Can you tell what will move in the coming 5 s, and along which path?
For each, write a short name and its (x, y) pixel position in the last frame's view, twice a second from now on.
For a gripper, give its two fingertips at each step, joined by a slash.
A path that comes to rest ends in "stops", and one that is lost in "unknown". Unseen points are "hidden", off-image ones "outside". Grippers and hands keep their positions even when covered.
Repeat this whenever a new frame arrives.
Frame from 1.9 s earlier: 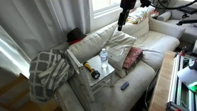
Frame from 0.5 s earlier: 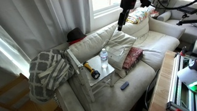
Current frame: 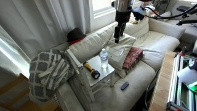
clear plastic water bottle: (104, 59) (104, 59) (104, 59) (104, 59) (104, 59) (104, 59) (104, 59) (104, 59) (104, 59) (104, 58) (107, 53)
gripper: (121, 36)/(117, 43) (114, 44)/(110, 52) (114, 44)/(109, 51) (114, 45)/(109, 52) (110, 48)/(104, 54) (108, 51)/(102, 56) (106, 51)/(100, 56) (106, 52)/(101, 57) (106, 53)/(101, 58) (105, 53)/(102, 56) (108, 48)/(105, 50)

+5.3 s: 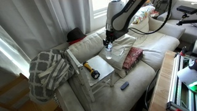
clear plastic water bottle: (109, 51) (111, 58) (111, 60) (111, 61) (112, 63) (112, 66) (111, 67) hidden hidden hidden hidden
gripper: (110, 46)/(107, 48) (113, 53)/(109, 55) (113, 56)/(109, 59) (113, 58)/(110, 60) (113, 59)/(110, 61) (113, 61)/(110, 63) (113, 62)/(109, 64) (113, 59)/(107, 63) (112, 57)/(106, 60) (114, 51)/(107, 53) (122, 48)/(114, 48)

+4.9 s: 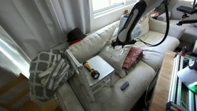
clear plastic bin: (114, 51) (114, 51) (114, 51) (114, 51) (114, 51) (113, 51) (112, 50) (110, 49) (109, 47) (107, 48) (105, 49)
gripper: (122, 48)/(114, 49) (122, 48)/(114, 49) (124, 49)/(116, 50) (125, 52)/(117, 51) (124, 54)/(116, 53) (122, 55)/(118, 54) (120, 54)/(120, 54) (120, 53)/(119, 53) (118, 50)/(118, 50) (117, 50)/(117, 50) (116, 52)/(115, 52)

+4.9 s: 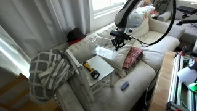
clear plastic bin: (105, 48) (105, 50) (104, 51) (103, 54) (103, 56) (102, 57) (102, 59) stops
gripper: (116, 51)/(116, 51) (116, 53)/(116, 52) (116, 54)/(115, 54) (114, 57)/(113, 57) (113, 60)/(112, 60) (112, 62)/(111, 62) (111, 65)/(110, 64) (110, 66)/(110, 66) (110, 67)/(107, 64) (112, 60)/(105, 54) (112, 49)/(103, 44)

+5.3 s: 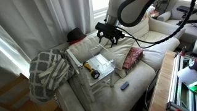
gripper: (111, 47)/(100, 43) (110, 48)/(99, 44) (102, 58)/(89, 57) (98, 62)/(86, 61) (98, 63)/(86, 63) (97, 70)/(85, 67) (98, 72)/(86, 72) (99, 73)/(88, 74) stops

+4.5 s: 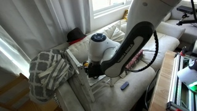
gripper: (98, 72)/(87, 74) (98, 72)/(88, 74) (97, 73)/(87, 76) (93, 76)/(82, 78) (94, 75)/(83, 77) (94, 74)/(84, 77) (94, 70)/(84, 73) (95, 69)/(85, 72) (95, 71)/(85, 75) (93, 72)/(87, 75) (92, 71)/(86, 73)

